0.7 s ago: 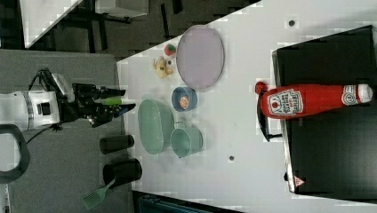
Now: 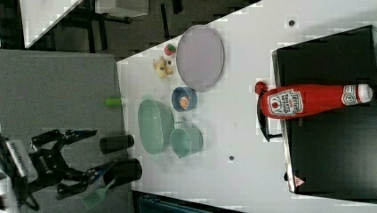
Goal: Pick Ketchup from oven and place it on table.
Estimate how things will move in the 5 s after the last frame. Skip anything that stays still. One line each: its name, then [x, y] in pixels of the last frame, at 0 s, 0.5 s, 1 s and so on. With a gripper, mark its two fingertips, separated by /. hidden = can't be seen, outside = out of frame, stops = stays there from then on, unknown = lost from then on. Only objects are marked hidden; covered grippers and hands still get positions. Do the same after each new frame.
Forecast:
red plush ketchup bottle: [309, 99] [309, 99] [309, 99] [309, 99] [310, 100] [313, 101] [280, 100] [194, 94] [128, 91] [163, 100] [199, 108]
robot gripper: [97, 132]/[115, 162] [179, 117]/[193, 153] [256, 102]/[266, 143] [270, 95]/[278, 137] [276, 95]/[283, 129] [279, 99]/[284, 120] [249, 99]/[254, 113] [170, 93]/[178, 112] [110, 90]/[121, 111] [149, 100]/[157, 117] [188, 110]/[194, 124]

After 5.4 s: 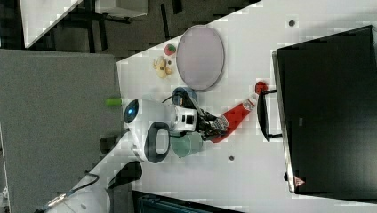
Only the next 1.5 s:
robot gripper: [223, 119]/[226, 129] [193, 108]/[201, 122] [164, 97]/[175, 115] [138, 87]/[153, 109]

